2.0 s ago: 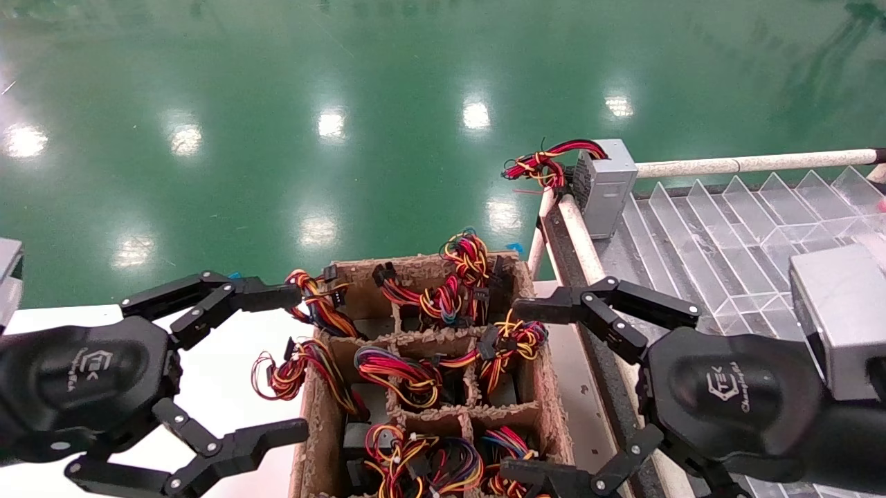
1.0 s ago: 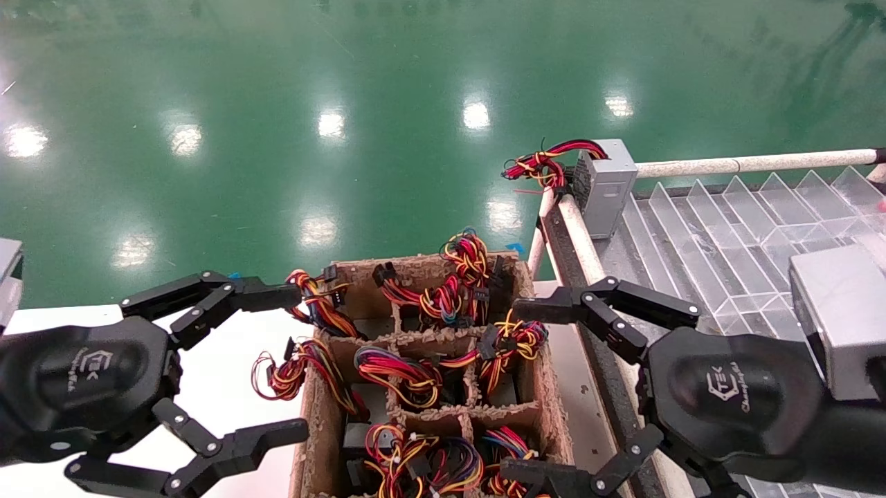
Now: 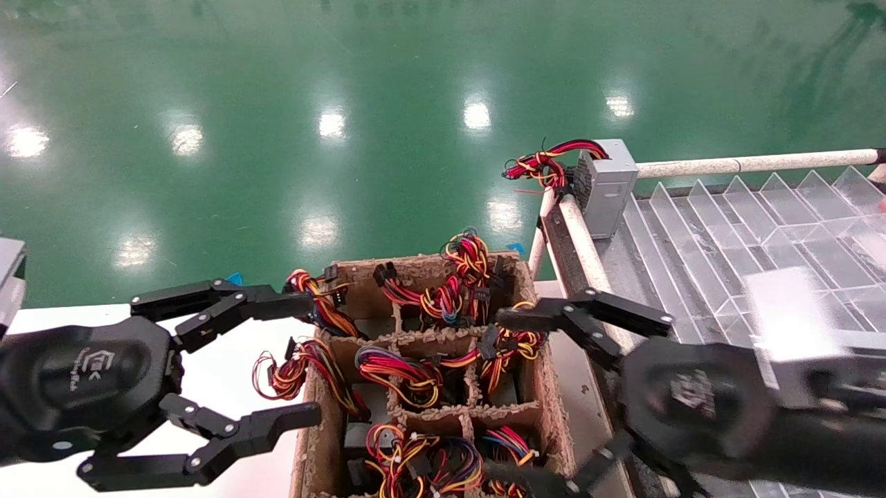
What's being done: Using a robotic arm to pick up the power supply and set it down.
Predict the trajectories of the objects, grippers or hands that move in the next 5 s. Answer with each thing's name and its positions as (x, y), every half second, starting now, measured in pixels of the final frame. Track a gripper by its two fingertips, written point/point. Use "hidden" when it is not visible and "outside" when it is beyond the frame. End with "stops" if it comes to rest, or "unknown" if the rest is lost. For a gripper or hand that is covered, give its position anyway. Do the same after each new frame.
grey power supply with colored cables: (368, 349) (368, 349) (368, 349) (368, 349) (368, 349) (368, 349) (367, 345) (363, 320) (359, 263) (393, 165) (561, 89)
robot's left gripper: (288, 414)/(283, 312) (300, 388)/(296, 328) (304, 365)/(303, 347) stops
robot's right gripper: (512, 427)/(521, 321) (426, 319)/(449, 253) (335, 312)/(362, 255) (311, 323)/(333, 262) (309, 319)/(328, 271) (317, 309)/(327, 286) (321, 286)/(324, 278) (307, 238)/(309, 231) (295, 133)/(296, 124) outside outside

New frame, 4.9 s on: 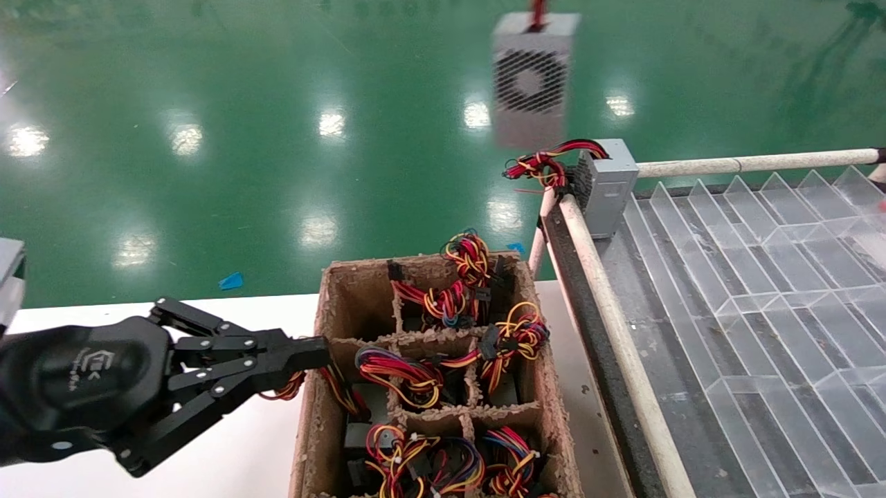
grey power supply with colored cables: (533, 80) (671, 125) (749, 179) (722, 196) (705, 193) (697, 184) (691, 174) (688, 184) (678, 186) (662, 180) (650, 178)
robot's right gripper: outside outside (819, 8)/(825, 1) (783, 54)/(788, 49) (758, 49)/(763, 44) (759, 44)/(764, 38) (764, 41)/(769, 35) (725, 51)/(730, 45) (696, 52)/(700, 47) (675, 46)/(679, 42) (652, 47)/(657, 43)

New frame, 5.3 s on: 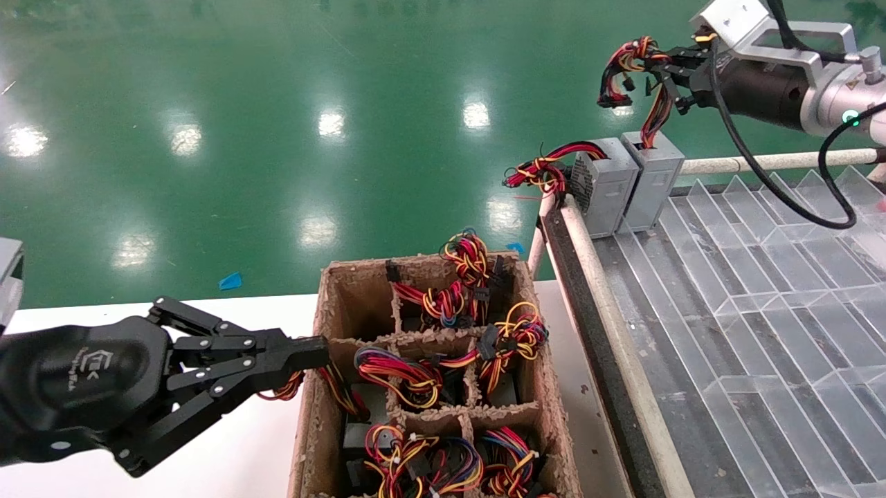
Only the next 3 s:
robot's right gripper: (664, 55)/(668, 51) (657, 71)/(661, 67) (645, 77)/(650, 73) (649, 61)/(660, 50) (618, 73)/(646, 43) (566, 120)/(605, 77) (540, 180)/(576, 126)

